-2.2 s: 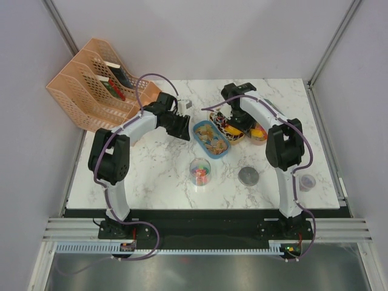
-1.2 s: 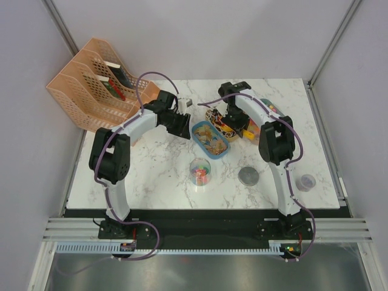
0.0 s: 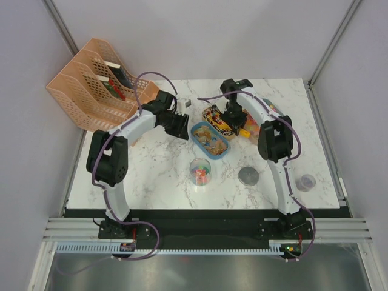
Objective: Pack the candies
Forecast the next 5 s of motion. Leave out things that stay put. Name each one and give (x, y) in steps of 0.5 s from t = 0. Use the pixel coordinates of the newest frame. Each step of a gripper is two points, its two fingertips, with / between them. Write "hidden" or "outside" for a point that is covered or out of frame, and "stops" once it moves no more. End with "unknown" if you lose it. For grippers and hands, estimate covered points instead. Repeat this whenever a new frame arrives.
yellow scoop: (226, 124) (225, 123) (229, 116) (225, 127) (222, 145) (221, 156) (219, 156) (218, 149) (214, 137) (210, 129) (214, 124)
robot's left gripper: (182, 137)/(188, 139) (176, 132)/(182, 134) (170, 128)/(177, 132) (160, 123)/(176, 130) (150, 126)/(167, 132) (150, 125)/(168, 130) (150, 123)/(168, 128) (155, 123)/(172, 128) (182, 130)/(182, 130) (187, 128)/(187, 128) (187, 128)/(187, 128)
robot's right gripper: (237, 135)/(240, 132) (237, 137)/(240, 133) (242, 133)/(245, 129) (243, 136)/(245, 131) (245, 149)/(244, 144) (243, 149)/(241, 144) (244, 147)/(242, 142) (244, 144)/(241, 139) (235, 136)/(236, 131) (223, 132)/(224, 126) (220, 125)/(222, 119)

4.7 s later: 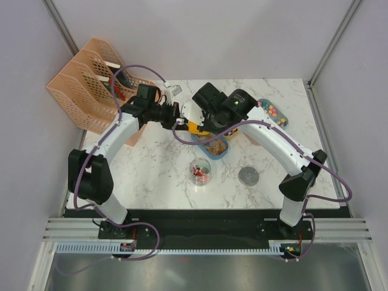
yellow scoop: (209, 128) (218, 121) (234, 130) (237, 143) (240, 145) (240, 144) (238, 142) (232, 142) (228, 141) (225, 139) (223, 139)
robot's left gripper: (188, 128)/(188, 128) (179, 123)/(179, 123) (184, 148)/(184, 148) (200, 149)/(200, 149) (211, 153)/(211, 153) (200, 130)/(200, 130) (189, 132)/(189, 132) (194, 129)/(194, 129) (197, 131)/(197, 131) stops
robot's right gripper: (220, 130)/(221, 124) (227, 124)/(229, 119) (244, 134)/(246, 129) (246, 148)/(249, 144) (249, 148)/(252, 143) (248, 146)/(251, 141) (246, 145)/(248, 140) (243, 147)/(245, 142) (241, 147)/(243, 142) (240, 146)/(242, 141) (237, 146)/(239, 142)

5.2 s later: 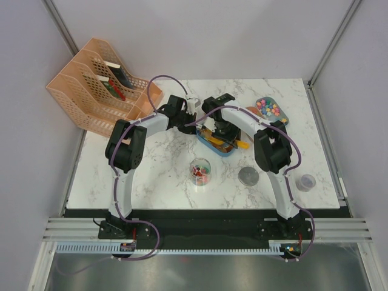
yellow scoop: (222, 139) (223, 138) (221, 137) (220, 136) (219, 135) (217, 133) (217, 131) (224, 133) (233, 149) (223, 153) (221, 154)
robot's left gripper: (197, 133)/(197, 133) (197, 135)/(197, 135) (196, 135)/(196, 135) (196, 136)/(196, 136) (189, 132)/(192, 134) (184, 133)/(187, 135) (178, 130)/(181, 132) (162, 122)/(172, 127) (159, 124)/(171, 129) (158, 128)/(171, 133) (159, 127)/(172, 132)
robot's right gripper: (237, 147)/(239, 143) (238, 148)/(240, 144) (235, 146)/(237, 142) (235, 146)/(237, 142) (233, 145)/(235, 142) (230, 149)/(233, 145) (226, 143)/(230, 140) (240, 146)/(242, 142) (256, 153)/(256, 148) (251, 149)/(250, 143) (243, 145)/(240, 139)

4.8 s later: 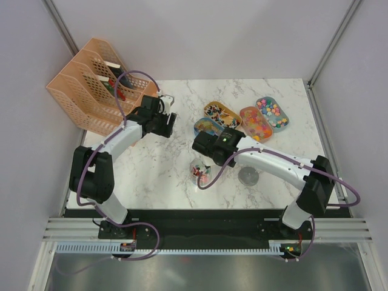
yellow scoop: (219, 155) (222, 154) (219, 147) (217, 144) (216, 141) (217, 143) (217, 145) (218, 146) (218, 146) (218, 146) (223, 144)
robot's left gripper: (158, 128)/(171, 132) (160, 126)/(173, 131) (180, 130)/(189, 135) (186, 134)/(193, 138) (191, 138)/(192, 138) (194, 142)/(194, 142) stops
robot's right gripper: (247, 146)/(244, 140) (241, 143)/(238, 138) (242, 141)/(241, 135) (239, 143)/(239, 137) (230, 138)/(230, 132) (235, 145)/(236, 139) (244, 151)/(247, 136) (242, 153)/(244, 140) (239, 155)/(240, 144) (235, 153)/(236, 145) (237, 150)/(239, 145)

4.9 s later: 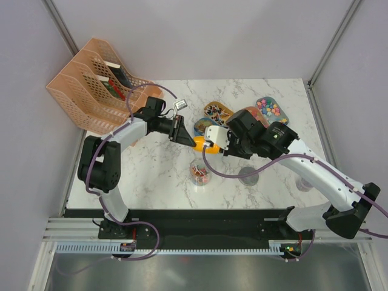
yellow scoop: (218, 147) (262, 127) (279, 119) (282, 123) (280, 119) (276, 117) (273, 116) (272, 115) (271, 116) (264, 115) (239, 145)
robot's left gripper: (195, 145)/(195, 145) (180, 134)/(185, 136) (175, 136)/(181, 138) (176, 138)/(182, 140) (176, 140)/(182, 141) (178, 139)/(184, 140) (179, 140)/(185, 142) (179, 141)/(184, 143) (177, 139)/(182, 141) (174, 136)/(180, 138) (162, 136)/(170, 139)
robot's right gripper: (236, 151)/(237, 146) (274, 136)/(277, 132) (287, 125)/(291, 123) (290, 131)/(294, 129) (287, 128)/(291, 126) (282, 125)/(286, 123) (278, 124)/(282, 122) (278, 127)/(282, 126) (277, 130)/(281, 129) (282, 122)/(285, 118) (260, 150)/(259, 145)

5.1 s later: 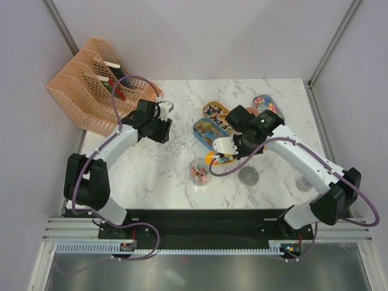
yellow scoop: (231, 156) (223, 157) (221, 157) (222, 156) (218, 143) (214, 137) (235, 132) (269, 130) (268, 131) (265, 129) (261, 126)
robot's left gripper: (161, 136)/(168, 139) (159, 134)/(167, 137) (160, 134)/(168, 137) (163, 134)/(175, 140) (183, 138)/(190, 141) (188, 136)/(195, 137) (186, 120)/(195, 123) (182, 127)/(190, 129) (181, 133)/(190, 135) stops
robot's right gripper: (254, 152)/(252, 147) (246, 148)/(244, 143) (242, 146)/(239, 141) (241, 145)/(239, 140) (240, 145)/(240, 139) (230, 137)/(230, 132) (249, 124)/(251, 119) (280, 136)/(284, 133) (278, 139)/(282, 136) (272, 135)/(276, 132) (267, 133)/(270, 131)

